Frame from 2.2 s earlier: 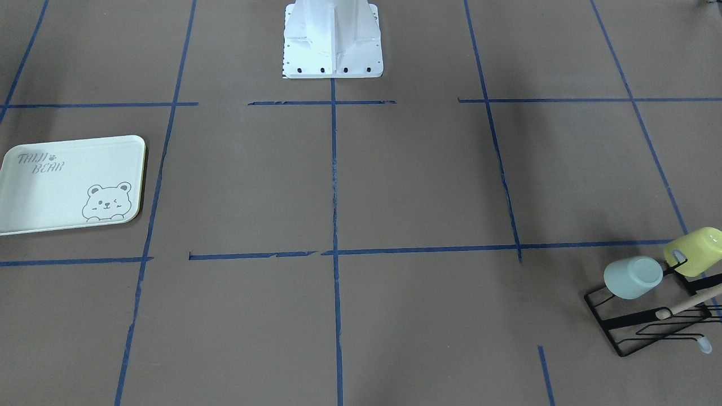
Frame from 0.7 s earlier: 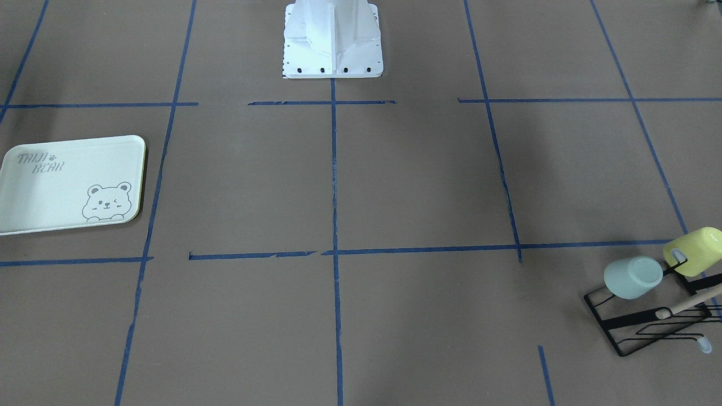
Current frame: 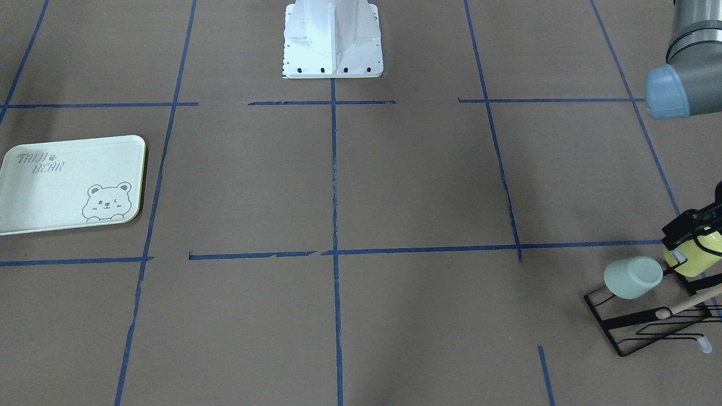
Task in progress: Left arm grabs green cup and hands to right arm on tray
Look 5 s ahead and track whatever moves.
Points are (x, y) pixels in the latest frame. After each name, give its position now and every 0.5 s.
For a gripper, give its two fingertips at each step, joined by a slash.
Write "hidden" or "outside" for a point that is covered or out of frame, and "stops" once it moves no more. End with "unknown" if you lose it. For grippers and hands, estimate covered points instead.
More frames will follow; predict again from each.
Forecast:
pale green cup: (633, 276) (633, 276) (633, 276) (633, 276) (633, 276) (635, 277) (643, 280) (655, 272) (639, 250) (622, 227) (576, 211)
robot's left gripper: (721, 232)/(671, 243) (688, 265)/(640, 279) (668, 271)/(622, 283) (662, 268)/(617, 280) (663, 267)/(617, 279) (666, 269)/(621, 281) (663, 273)/(631, 282) (677, 262)/(643, 271) (681, 216)/(646, 226) (660, 194)/(628, 204) (576, 198)/(552, 206)

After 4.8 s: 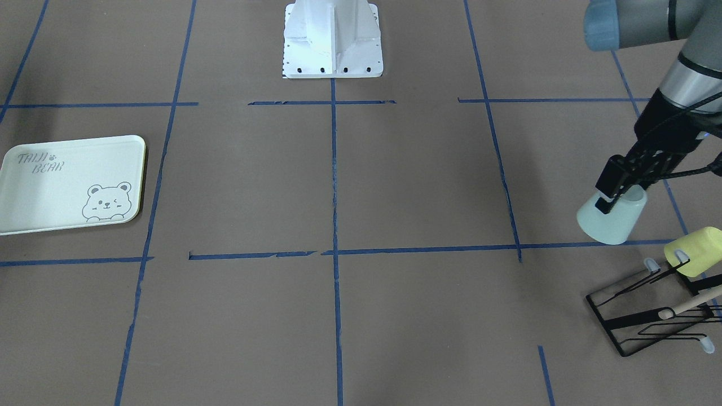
pale green cup: (613, 215) (535, 206) (457, 197) (399, 163) (360, 120) (340, 75) (322, 36) (320, 33) (313, 33) stops
robot's left gripper: (618, 199)/(590, 208) (533, 192)/(513, 198) (464, 186)/(450, 189) (406, 158)/(397, 155) (364, 106)/(357, 95) (339, 56)/(333, 37) (336, 42)/(332, 19) (335, 42)/(333, 19) (323, 40)/(322, 18) (317, 42)/(315, 21) (318, 42)/(316, 21)
robot's right gripper: outside outside (5, 163)/outside (77, 143)/(52, 170) (176, 96)/(160, 134) (229, 41)/(220, 86) (249, 6)/(248, 54) outside/(259, 36) outside/(272, 33) outside/(286, 28) outside/(288, 30)

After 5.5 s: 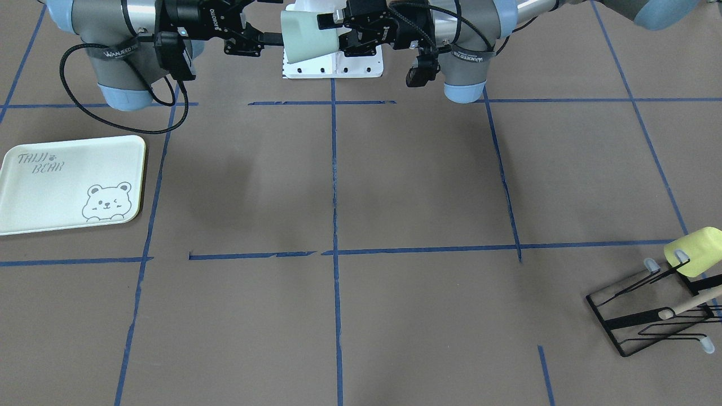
pale green cup: (309, 35) (309, 35) (308, 34) (308, 34) (308, 34) (308, 33) (307, 33) (305, 33) (301, 31) (276, 43) (216, 89)
robot's left gripper: (320, 42)/(320, 21) (320, 42)/(319, 21) (319, 41)/(318, 21) (319, 40)/(318, 19) (319, 40)/(318, 19) (319, 40)/(318, 19) (322, 43)/(321, 15) (323, 44)/(322, 15) (326, 47)/(326, 17) (346, 74)/(347, 42) (399, 138)/(393, 116)
robot's right gripper: outside/(289, 37) outside/(293, 36) outside/(295, 34) (299, 8)/(300, 27) (300, 11)/(301, 26) (301, 14)/(301, 22) (301, 18)/(302, 20) (302, 17)/(302, 19) (297, 14)/(297, 16) (269, 20)/(269, 21) (220, 85)/(220, 87)

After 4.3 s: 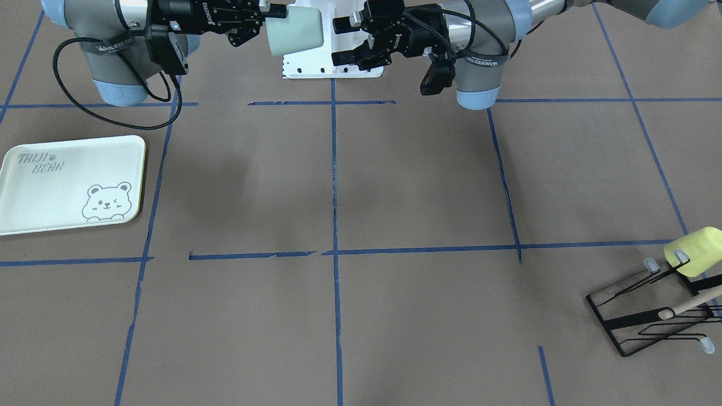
pale green cup: (294, 29) (234, 75) (174, 121) (113, 167) (65, 164) (31, 160) (40, 167) (49, 174) (57, 175) (63, 174) (63, 174)
robot's left gripper: (337, 61)/(338, 29) (382, 121)/(380, 95) (474, 170)/(458, 154) (600, 194)/(574, 182) (694, 191)/(653, 180) outside/(698, 137) outside/(710, 120) stops
robot's right gripper: (282, 13)/(282, 14) (237, 62)/(236, 63) (175, 129)/(174, 130) (120, 158)/(119, 159) (78, 152)/(76, 153) (41, 150)/(39, 151) (60, 169)/(58, 169) (71, 173)/(69, 173) (75, 175)/(73, 176) (86, 173)/(83, 174) (99, 170)/(72, 174)

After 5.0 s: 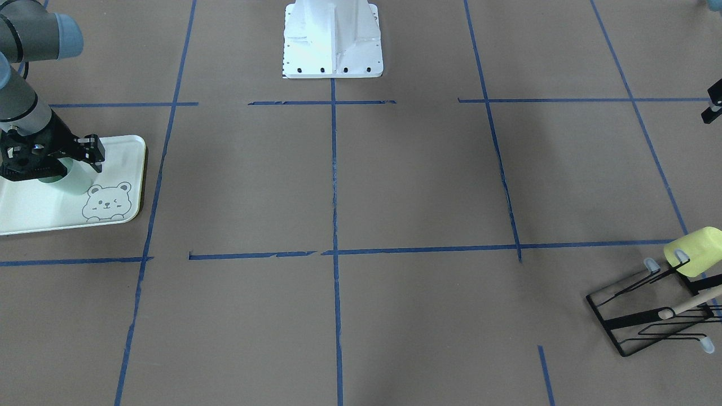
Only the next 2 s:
robot's left gripper: outside/(708, 121) outside/(708, 121) outside outside outside
robot's right gripper: (100, 169)/(70, 173) (88, 150)/(39, 157) outside outside outside

